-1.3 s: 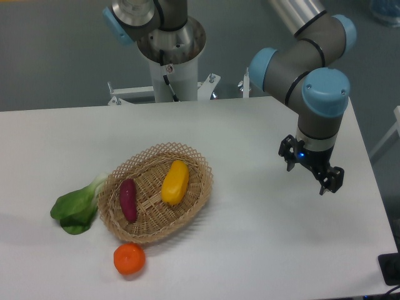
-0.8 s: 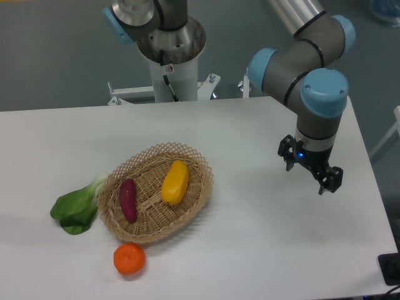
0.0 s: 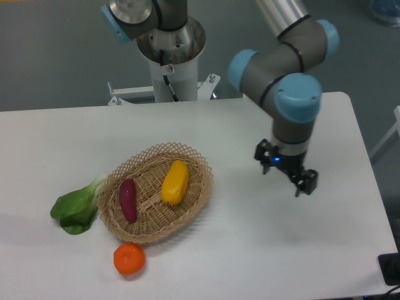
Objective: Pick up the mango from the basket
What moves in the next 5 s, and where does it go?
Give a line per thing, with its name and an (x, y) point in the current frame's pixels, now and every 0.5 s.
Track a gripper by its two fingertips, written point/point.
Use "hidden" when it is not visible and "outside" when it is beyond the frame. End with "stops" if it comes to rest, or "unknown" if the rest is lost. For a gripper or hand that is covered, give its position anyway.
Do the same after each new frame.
yellow mango: (175, 182) (175, 182) (175, 182) (175, 182) (175, 182) (175, 182) (177, 181) (186, 181) (220, 186) (251, 187) (270, 186)
gripper: (300, 193)/(270, 173) (246, 195)/(217, 175) (209, 203)/(183, 182) (191, 202)/(167, 180) (182, 204)/(159, 183) (180, 205)/(157, 184) (176, 201)/(161, 188) (182, 200)/(166, 186) (225, 206)/(206, 193) (259, 204)/(240, 191) (280, 202)/(260, 188)

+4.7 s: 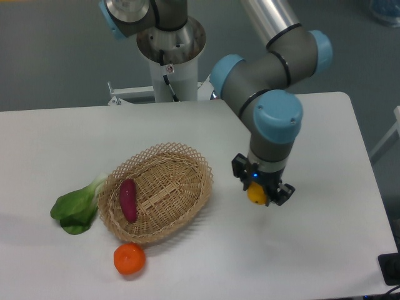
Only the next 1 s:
yellow mango: (261, 184) (274, 186) (283, 184)
gripper: (269, 201)/(249, 188) (282, 204)/(262, 191) (288, 203)/(268, 188)

